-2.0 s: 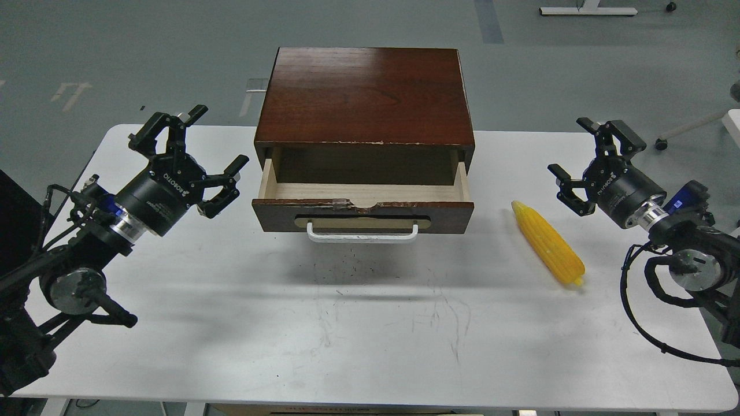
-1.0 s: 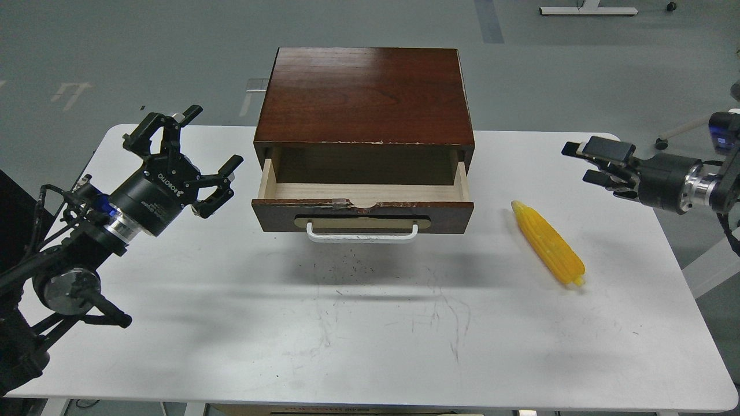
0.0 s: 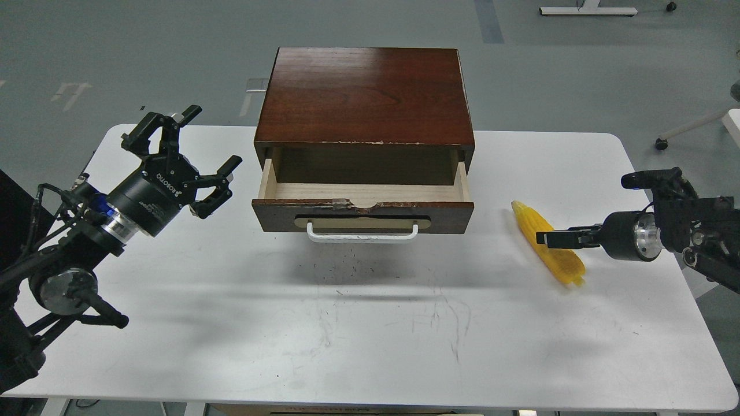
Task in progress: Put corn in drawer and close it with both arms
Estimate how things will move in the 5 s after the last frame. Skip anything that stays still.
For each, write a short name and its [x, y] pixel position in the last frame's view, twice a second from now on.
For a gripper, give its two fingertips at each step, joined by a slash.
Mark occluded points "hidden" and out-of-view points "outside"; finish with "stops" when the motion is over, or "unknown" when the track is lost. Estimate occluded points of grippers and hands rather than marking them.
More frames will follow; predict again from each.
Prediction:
yellow corn cob: [549, 244] [550, 243] [540, 121] [458, 88] [403, 140] [386, 171] [382, 173] [394, 190] stops
robot's left gripper: [193, 105]/[232, 150] [190, 104]/[229, 150] [188, 104]/[227, 150] [189, 104]/[228, 150] [187, 103]/[226, 149] [186, 103]/[226, 149] [185, 102]/[225, 149] [185, 103]/[224, 149] [186, 103]/[225, 149] [180, 103]/[219, 149] [149, 41]/[191, 93]
robot's right gripper: [539, 236]/[567, 233] [546, 246]/[552, 245] [545, 146]/[551, 146] [466, 81]/[473, 76] [414, 147]/[418, 137] [400, 182]/[403, 167] [392, 195]/[401, 157] [374, 170]/[392, 126] [460, 24]/[483, 44] [566, 69]/[547, 114] [574, 116]/[551, 157]

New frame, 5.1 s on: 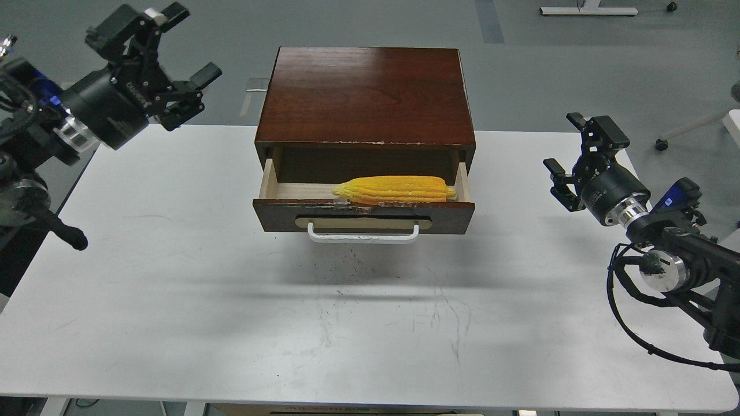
yellow corn cob: [394, 191] [394, 191] [394, 191] [394, 191] [394, 191] [393, 189] [391, 185] [391, 174] [391, 162] hidden hidden
wooden drawer with white handle: [363, 194] [363, 194] [363, 194] [363, 194] [363, 194] [362, 192] [361, 187] [361, 174] [362, 163] [363, 156] [363, 152]
robot's left gripper: [169, 7]/[205, 63] [402, 161]/[381, 146] [427, 281]/[426, 279] [400, 265]/[400, 265] [380, 250]/[380, 250] [371, 239]/[371, 239] [362, 229]/[362, 229] [351, 215]/[351, 215] [337, 199]/[337, 199] [335, 191]/[335, 191] [332, 184]/[332, 184]
robot's right gripper: [574, 117]/[551, 158] [574, 120]/[550, 161] [576, 125]/[553, 167] [576, 128]/[554, 169] [576, 129]/[554, 170] [575, 134]/[553, 174] [575, 133]/[552, 174] [575, 135]/[552, 176] stops

